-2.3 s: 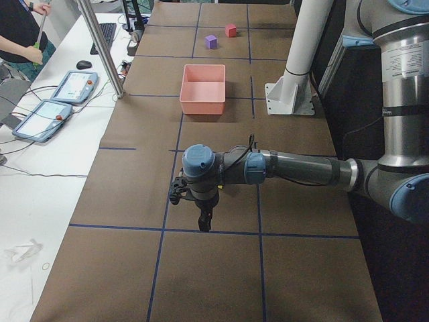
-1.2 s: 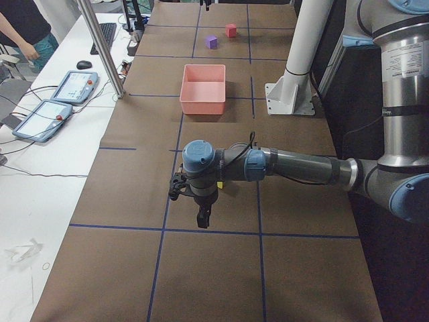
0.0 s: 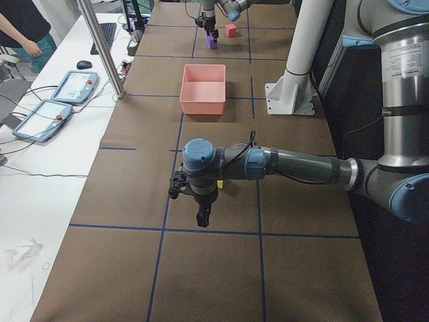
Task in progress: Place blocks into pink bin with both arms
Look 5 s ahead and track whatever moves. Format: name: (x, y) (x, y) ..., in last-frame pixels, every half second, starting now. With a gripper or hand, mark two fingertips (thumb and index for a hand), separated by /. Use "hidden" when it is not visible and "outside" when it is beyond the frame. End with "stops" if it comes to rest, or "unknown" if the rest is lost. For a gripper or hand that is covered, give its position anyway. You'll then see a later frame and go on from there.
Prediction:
purple block: (211, 42) (210, 43) (207, 49) (202, 66) (197, 83) (197, 89) (200, 90) stops
robot's left gripper: (206, 223)/(212, 200) (206, 223)/(212, 200) (206, 223)/(211, 200) (204, 219)/(211, 196) (203, 216)/(209, 193) (188, 204)/(198, 184) (183, 185)/(194, 167) (197, 173)/(196, 155) (205, 164)/(198, 149) (206, 162)/(199, 148) (204, 165)/(198, 151)
robot's right gripper: (216, 41)/(210, 36) (214, 45)/(210, 41) (206, 45)/(202, 41) (197, 50)/(196, 46) (197, 63)/(199, 57) (197, 63)/(200, 55) (192, 46)/(193, 38) (188, 27)/(186, 20) (186, 10)/(181, 4) (190, 2)/outside (191, 1)/outside

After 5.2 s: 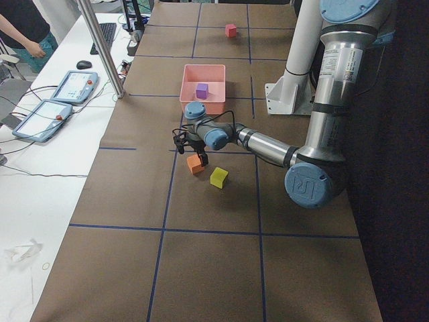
orange block: (196, 164) (195, 161) (195, 159) (194, 133) (194, 107) (193, 81) (197, 87) (201, 93) (204, 99) stops
robot's left gripper: (203, 167)/(197, 153) (201, 171)/(195, 157) (200, 164)/(197, 156) (193, 139)/(190, 130) (192, 98)/(190, 90) (195, 83)/(194, 73) stops
robot's right gripper: (191, 1)/outside (191, 1)/outside (193, 1)/outside (203, 1)/outside (206, 2)/outside (206, 3)/outside (216, 12)/(212, 7) (227, 19)/(223, 14) (231, 22)/(227, 17) (233, 28)/(228, 22) (233, 32)/(229, 26)

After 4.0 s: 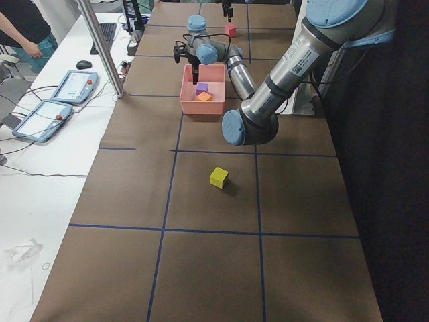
red block: (231, 30) (231, 30) (231, 30) (226, 31) (219, 32) (213, 34) (209, 52) (206, 76) (201, 78) stops
robot's left gripper: (195, 84)/(194, 71) (195, 85)/(194, 72) (195, 86)/(194, 73) (196, 90)/(195, 77) (187, 107)/(193, 95) (186, 137)/(195, 124) (195, 164)/(206, 149) (202, 169)/(213, 153) (204, 170)/(214, 155) (212, 177)/(222, 163) (213, 189)/(222, 175)
robot's right gripper: (231, 22)/(227, 17) (233, 28)/(228, 22) (233, 32)/(229, 26) (230, 32)/(227, 29) (220, 33)/(218, 29) (212, 36)/(211, 32) (211, 51)/(213, 46) (210, 64)/(214, 55) (206, 58)/(209, 50) (205, 53)/(207, 46) (206, 53)/(208, 45)

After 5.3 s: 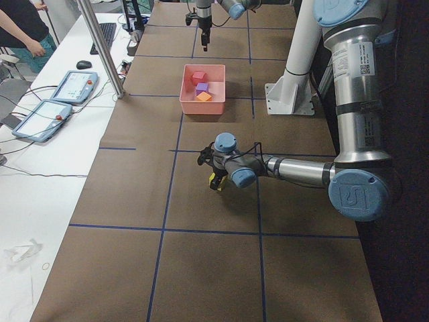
yellow block: (218, 180) (211, 150) (205, 121) (204, 90) (208, 71) (212, 76) (214, 80) stops
hand on the left: (44, 50)/(41, 56) (45, 50)/(41, 56) (45, 50)/(41, 55) (40, 51)/(37, 56) (35, 56)/(31, 61) (34, 69)/(30, 74) (34, 77)/(31, 82) (38, 74)/(35, 80) (45, 63)/(41, 70) (52, 49)/(49, 55) (58, 38)/(53, 44)
robot's left gripper: (215, 189)/(224, 175) (218, 177)/(223, 168) (205, 135)/(209, 127) (204, 90)/(206, 83) (209, 73)/(210, 67) (210, 70)/(211, 60) (207, 85)/(210, 75) (180, 117)/(189, 105) (160, 175)/(173, 158) (176, 219)/(186, 197) (183, 226)/(191, 203)
robot's right gripper: (207, 52)/(209, 44) (207, 50)/(209, 42) (204, 39)/(203, 31) (204, 18)/(201, 12) (211, 7)/(207, 2) (215, 5)/outside (216, 6)/(212, 0) (219, 2)/outside outside stops

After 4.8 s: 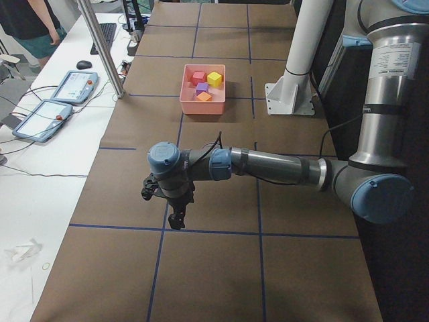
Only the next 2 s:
hand on the left: (58, 40)/(54, 46) (58, 36)/(53, 41) (49, 30)/(45, 36) (36, 23)/(34, 30) (34, 8)/(35, 13)

